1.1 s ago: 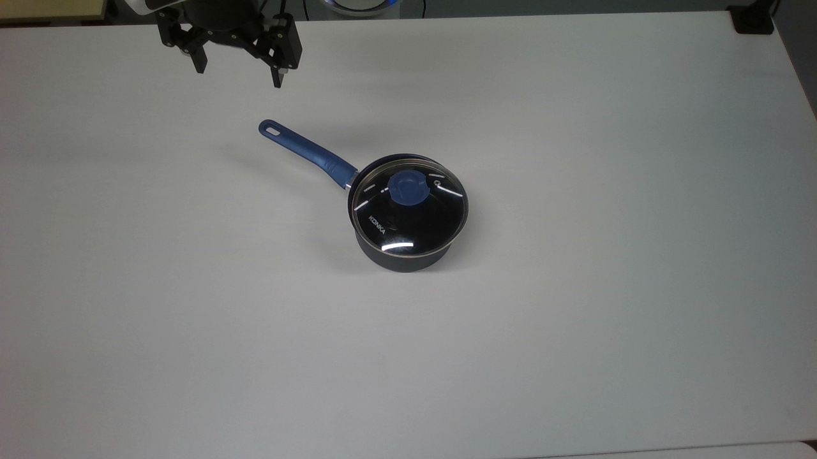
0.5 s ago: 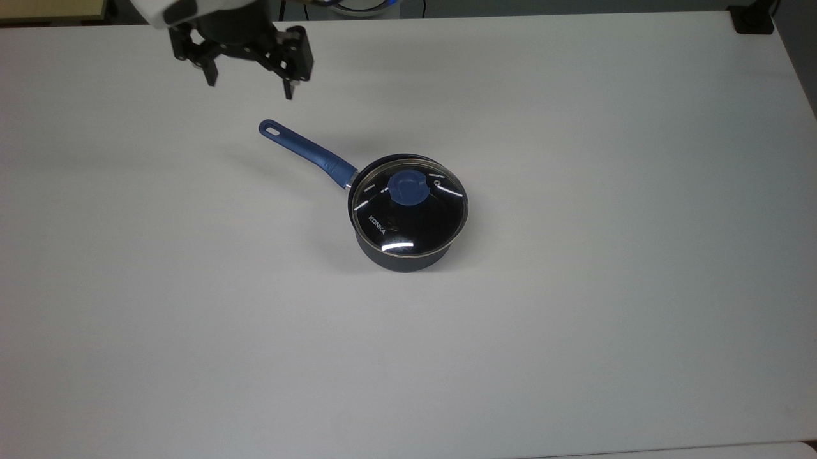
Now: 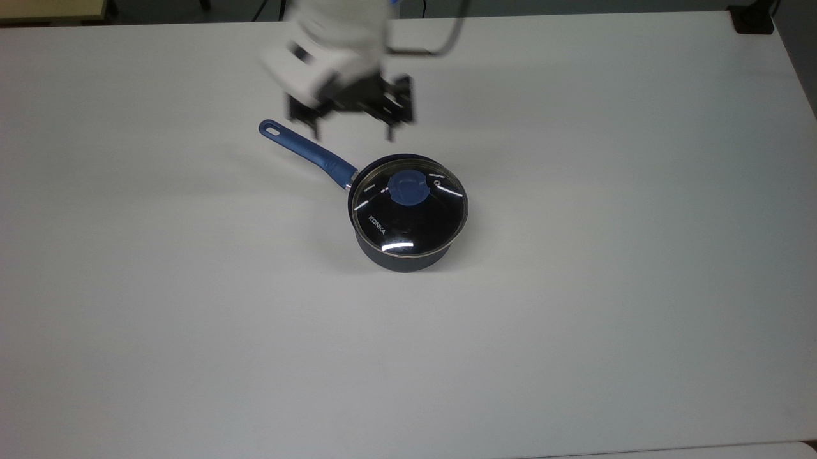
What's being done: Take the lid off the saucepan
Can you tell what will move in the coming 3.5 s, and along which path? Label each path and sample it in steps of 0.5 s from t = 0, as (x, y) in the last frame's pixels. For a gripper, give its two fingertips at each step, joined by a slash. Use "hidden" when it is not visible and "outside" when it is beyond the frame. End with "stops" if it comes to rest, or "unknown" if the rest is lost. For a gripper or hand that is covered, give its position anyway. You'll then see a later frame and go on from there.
glass lid with blue knob: (410, 205) (410, 205) (418, 206) (400, 167) (367, 111) (341, 84) (329, 108) (322, 120)
robot gripper: (317, 139)/(391, 140) (377, 190)/(448, 186) (392, 192)/(437, 186) (373, 152)/(412, 144) (338, 98)/(378, 87) (316, 76)/(353, 64) (306, 103)/(342, 91) (299, 116)/(334, 103)

